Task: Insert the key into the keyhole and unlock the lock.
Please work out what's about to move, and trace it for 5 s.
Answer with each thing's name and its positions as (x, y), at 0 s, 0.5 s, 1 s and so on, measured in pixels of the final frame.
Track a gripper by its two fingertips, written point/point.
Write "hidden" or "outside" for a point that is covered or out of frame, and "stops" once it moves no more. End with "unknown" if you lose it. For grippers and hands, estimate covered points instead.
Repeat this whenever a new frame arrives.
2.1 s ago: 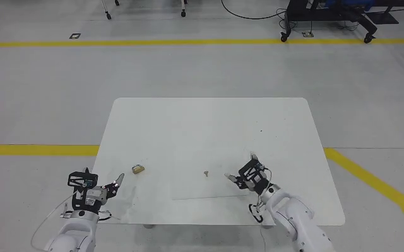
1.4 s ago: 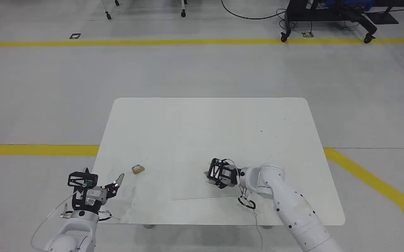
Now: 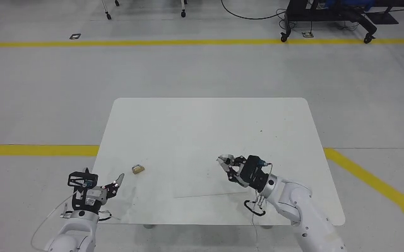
small metal key: (219, 159) (205, 160) (204, 159) (197, 161) (197, 161) (196, 161) (193, 163) (191, 164) (193, 173) (195, 177) (195, 178)
robot's left gripper: (84, 171)/(125, 177) (123, 167)/(129, 167) (163, 180)/(154, 172) (189, 171)/(178, 158) (192, 165)/(191, 160) (192, 162)/(193, 161) (190, 163)/(191, 162) (188, 164)/(188, 164) (189, 172)/(189, 172) (193, 178)/(193, 178) (191, 177)/(191, 177)
robot's right gripper: (215, 161)/(216, 160) (204, 160)/(204, 160) (204, 157)/(204, 157) (197, 158)/(197, 157) (197, 157)/(196, 157) (194, 159)/(194, 159) (191, 161)/(191, 161) (191, 163)/(191, 162) (202, 166)/(202, 165) (196, 174)/(196, 175) (193, 180)/(193, 180)

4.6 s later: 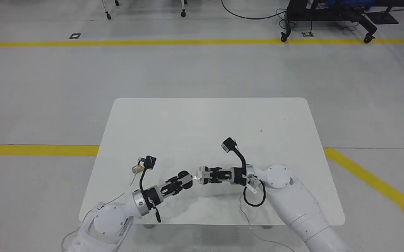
small metal key: (195, 178) (194, 178) (208, 162) stops
brass padlock: (138, 169) (138, 169) hidden (138, 169) (138, 169) (138, 169) (138, 169) (138, 169) (138, 169) (138, 169) (141, 161)
robot's left gripper: (193, 177)/(193, 177) (189, 177)/(192, 176) (142, 167)/(149, 164) (110, 155)/(139, 159) (110, 148)/(139, 154) (129, 151)/(143, 186) (129, 160)/(135, 185) (132, 165)/(137, 179) (138, 168)/(139, 171) (137, 169)/(137, 169) (138, 159)/(138, 159)
robot's right gripper: (195, 176)/(195, 176) (193, 180)/(193, 180) (209, 164)/(209, 164) stops

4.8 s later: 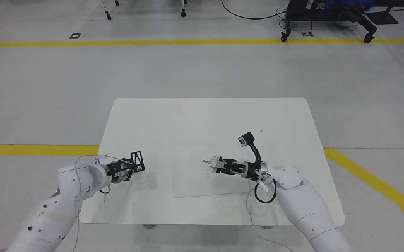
small metal key: (208, 162) (208, 162) (208, 162) (212, 157) (217, 152) (222, 147) (211, 137) (202, 130) (192, 134) (185, 141) (195, 143)
brass padlock: (139, 168) (145, 150) (143, 152) (155, 155) (167, 159) (179, 163) (179, 139) (188, 144) (187, 148) (180, 147) (175, 146)
robot's left gripper: (137, 168)/(137, 168) (143, 148)/(143, 149) (141, 150)/(141, 150) (141, 150)/(141, 150) (150, 152)/(150, 153) (178, 160)/(178, 160) (180, 138)/(180, 138) (188, 142)/(188, 142) (191, 144)/(191, 144) (185, 138)/(185, 138) (181, 137)/(180, 136)
robot's right gripper: (209, 164)/(209, 164) (209, 164)/(209, 164) (209, 164)/(209, 164) (209, 164)/(209, 164) (208, 164)/(208, 164) (223, 148)/(223, 148) (213, 139)/(213, 139) (204, 132)/(204, 132) (193, 136)/(193, 136) (186, 141)/(186, 141) (197, 145)/(197, 146)

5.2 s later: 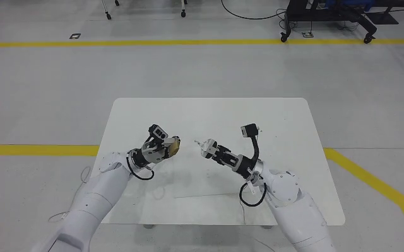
small metal key: (199, 143) (200, 143) (195, 152) (191, 155) (189, 153) (187, 151) stops
robot's left gripper: (181, 142)/(180, 141) (182, 143)/(182, 143) (187, 143)/(187, 143) (180, 132)/(180, 132) (182, 134)/(182, 134) (183, 138)/(183, 138) (183, 138)/(183, 138) (183, 139)/(183, 138) stops
robot's right gripper: (200, 146)/(200, 146) (200, 146)/(200, 146) (195, 158)/(195, 158) (188, 157)/(188, 157) (188, 156)/(188, 156) (186, 152)/(186, 152) (187, 152)/(188, 152) (186, 152)/(186, 152) (186, 151)/(186, 151) (182, 151)/(182, 152) (178, 149)/(185, 153)

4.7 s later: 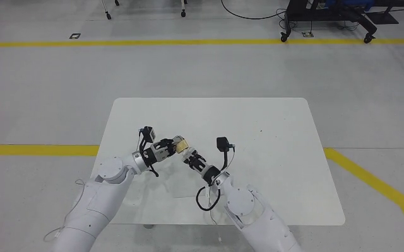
small metal key: (185, 149) (185, 150) (184, 150) (183, 150) (183, 152) (185, 156) (186, 159) (186, 159) (185, 153) (185, 149) (187, 152)
brass padlock: (181, 144) (181, 145) (181, 144) (180, 143) (181, 144) (182, 149) (184, 153) (184, 154) (182, 146) (181, 142) (183, 144)
robot's left gripper: (185, 141)/(185, 140) (185, 141)/(185, 140) (187, 143)/(187, 142) (185, 140)/(185, 140) (183, 137)/(183, 136) (187, 147)/(187, 146) (189, 152)/(189, 152) (192, 156)/(192, 156) (185, 139)/(185, 139) (183, 136)/(183, 136) (186, 139)/(186, 139)
robot's right gripper: (182, 151)/(182, 151) (179, 149)/(188, 156) (181, 148)/(188, 155) (184, 147)/(190, 155) (185, 170)/(185, 170) (182, 167)/(182, 166) (178, 171)/(179, 171) (180, 165)/(180, 165) (188, 163)/(188, 163) (186, 170)/(201, 163) (187, 167)/(197, 165)

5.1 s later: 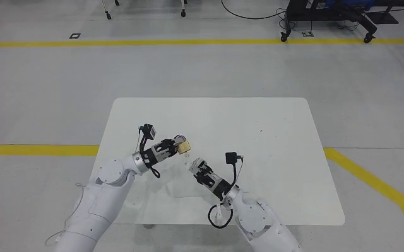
robot's right gripper: (185, 165)/(193, 163) (184, 159)/(188, 159) (184, 155)/(184, 156) (184, 155)/(184, 155) (184, 155)/(183, 155) (184, 155)/(184, 156) (187, 153)/(186, 153) (190, 151)/(190, 151) (202, 147)/(192, 155) (217, 145)/(191, 162) (225, 146)/(204, 156)

